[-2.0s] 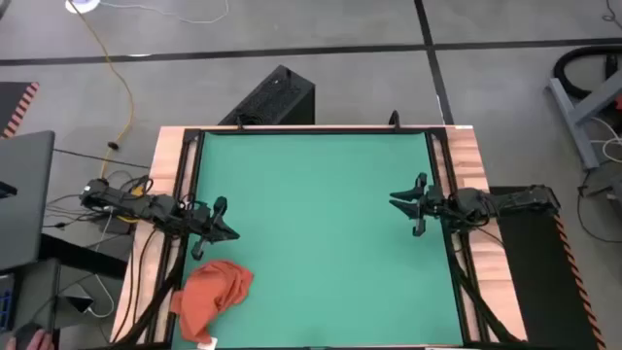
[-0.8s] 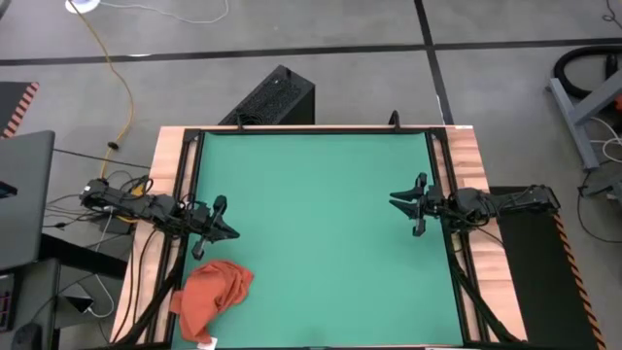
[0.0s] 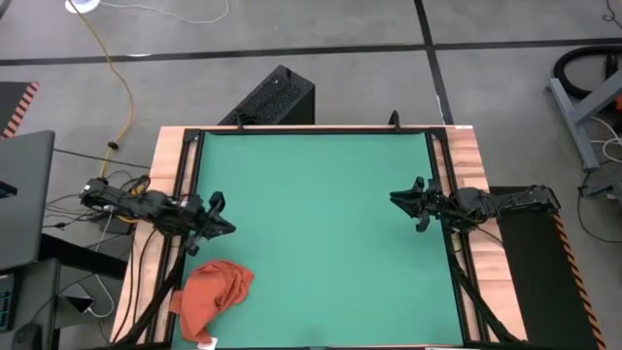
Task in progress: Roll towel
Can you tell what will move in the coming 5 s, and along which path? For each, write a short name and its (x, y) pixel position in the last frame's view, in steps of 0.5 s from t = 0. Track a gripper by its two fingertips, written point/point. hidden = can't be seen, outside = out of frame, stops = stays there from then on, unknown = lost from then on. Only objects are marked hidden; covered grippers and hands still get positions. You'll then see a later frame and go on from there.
orange towel: (209, 297) (209, 297) (209, 297) (209, 297) (209, 297) (273, 250) (337, 207) (301, 201) (299, 205) stops
robot's left gripper: (233, 228)/(233, 229) (246, 233)/(245, 240) (227, 265)/(226, 272) (223, 278)/(221, 286) (222, 286)/(222, 286) (278, 232)/(278, 232) (310, 175)/(310, 175) (293, 188)/(293, 188) stops
robot's right gripper: (389, 199)/(389, 194) (389, 200)/(389, 195) (388, 202)/(388, 197) (388, 202)/(388, 197) (389, 202)/(389, 196) (393, 196)/(392, 190) (375, 214)/(375, 207) (344, 230)/(345, 222) (305, 240)/(305, 233) (301, 229)/(299, 226) (298, 228)/(296, 225)

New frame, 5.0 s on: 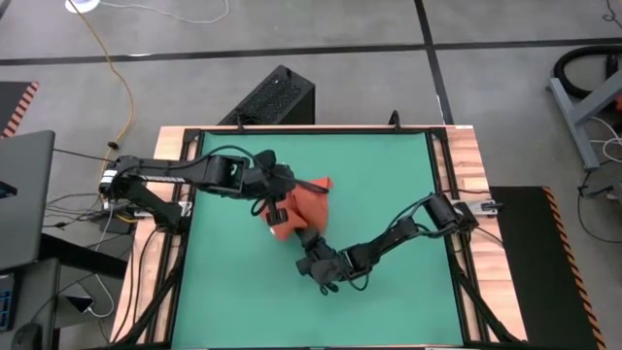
robot's left gripper: (291, 187)/(291, 187) (294, 188)/(294, 188) (294, 189)/(294, 189) (295, 191)/(295, 191) (295, 190)/(295, 190) (302, 184)/(302, 184) (297, 179)/(297, 179) stops
robot's right gripper: (298, 230)/(296, 226) (296, 236)/(294, 233) (296, 238)/(293, 235) (297, 228)/(294, 226) (298, 225)/(297, 224) (301, 256)/(303, 253) (304, 241)/(315, 230) (293, 245)/(303, 232) (292, 241)/(302, 227) (285, 232)/(294, 219) (286, 224)/(287, 223)

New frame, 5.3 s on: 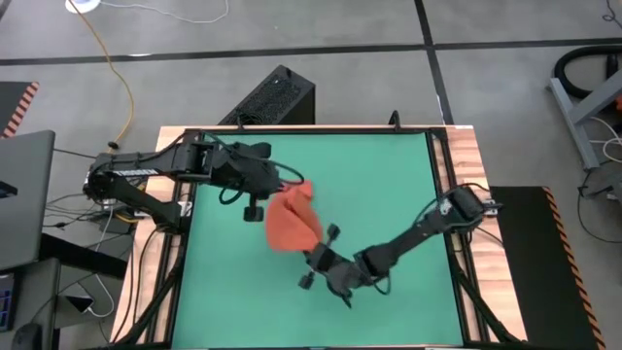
orange towel: (293, 219) (306, 228) (312, 216) (312, 212) (312, 208) (310, 209) (314, 206) (317, 193) (321, 181) (331, 192) (334, 205)
robot's left gripper: (284, 187)/(284, 189) (276, 211)/(275, 222) (296, 234)/(296, 244) (309, 246)/(311, 255) (324, 250)/(327, 258) (319, 239)/(322, 244) (303, 240)/(303, 240) (272, 197)/(272, 197) (243, 158)/(243, 158) (254, 187)/(254, 187) (247, 187)/(247, 187)
robot's right gripper: (296, 240)/(296, 240) (326, 221)/(326, 221) (327, 190)/(327, 190) (327, 173)/(327, 173) (327, 172)/(327, 172) (327, 176)/(327, 176) (336, 172)/(336, 171) (351, 160)/(351, 160) (363, 153)/(363, 153) (369, 178)/(369, 178) (386, 171)/(386, 170)

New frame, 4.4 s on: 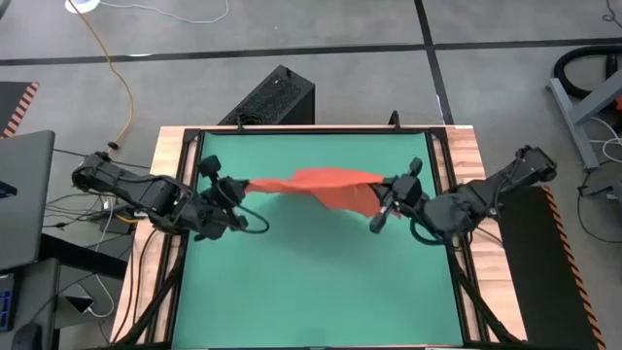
orange towel: (330, 190) (334, 203) (337, 216) (340, 228) (339, 228) (335, 226) (331, 223) (329, 220) (325, 218) (308, 215) (294, 214)
robot's left gripper: (251, 180)/(251, 180) (252, 196)/(252, 196) (237, 156)/(237, 156) (291, 201)/(291, 201) (313, 201)/(314, 211) (331, 201)/(333, 210) (326, 187)/(331, 195) (326, 188)/(326, 188) (300, 186)/(300, 186) (269, 177)/(269, 177) (256, 178)/(256, 178)
robot's right gripper: (365, 175)/(365, 175) (388, 172)/(388, 172) (372, 170)/(373, 170) (367, 177)/(367, 177) (360, 175)/(360, 174) (347, 170)/(347, 170) (344, 171)/(344, 171) (344, 174)/(345, 174) (352, 182)/(356, 177) (356, 198)/(365, 188) (343, 215)/(352, 208)

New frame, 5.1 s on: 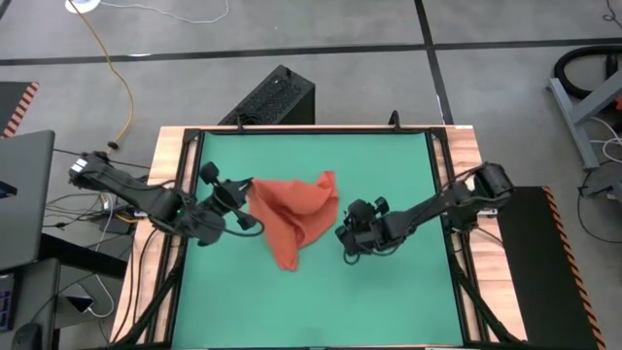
orange towel: (293, 214) (281, 212) (281, 212) (279, 212) (285, 220) (296, 225) (303, 223) stops
robot's left gripper: (255, 178)/(255, 178) (250, 174)/(250, 174) (249, 173)/(249, 173) (249, 173)/(249, 173) (253, 194)/(253, 196) (254, 219)/(257, 227) (271, 236)/(272, 242) (290, 247)/(289, 253) (293, 258)/(290, 263) (292, 259)/(290, 264) (288, 238)/(288, 239)
robot's right gripper: (343, 210)/(353, 204) (321, 203)/(325, 192) (313, 205)/(315, 194) (308, 194)/(310, 188) (319, 196)/(319, 196) (327, 205)/(327, 205) (329, 182)/(329, 182) (327, 184)/(327, 184) stops

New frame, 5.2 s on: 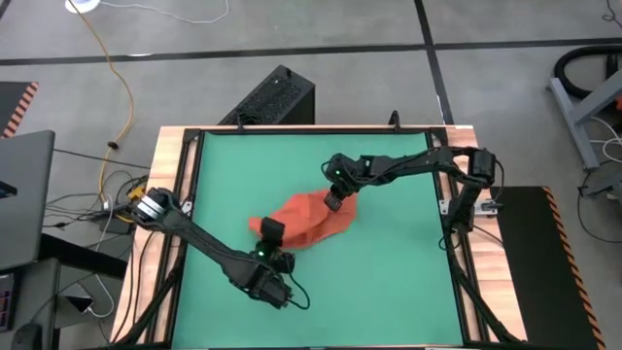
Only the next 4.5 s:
orange towel: (305, 219) (314, 247) (321, 243) (320, 234) (322, 225) (319, 222) (318, 221) (316, 220) (314, 219) (309, 221)
robot's left gripper: (284, 231)/(284, 231) (260, 243)/(260, 243) (262, 223)/(262, 223) (260, 205)/(261, 209) (268, 206)/(268, 217) (302, 209)/(298, 217) (313, 201)/(311, 210) (309, 196)/(309, 204) (302, 196)/(302, 196) (294, 177)/(294, 177)
robot's right gripper: (328, 195)/(328, 195) (352, 239)/(352, 239) (360, 213)/(361, 213) (354, 193)/(354, 193) (356, 176)/(356, 175) (353, 176)/(353, 176) (351, 175)/(352, 175) (350, 174)/(350, 174) (348, 177)/(348, 177) (347, 179)/(350, 175)

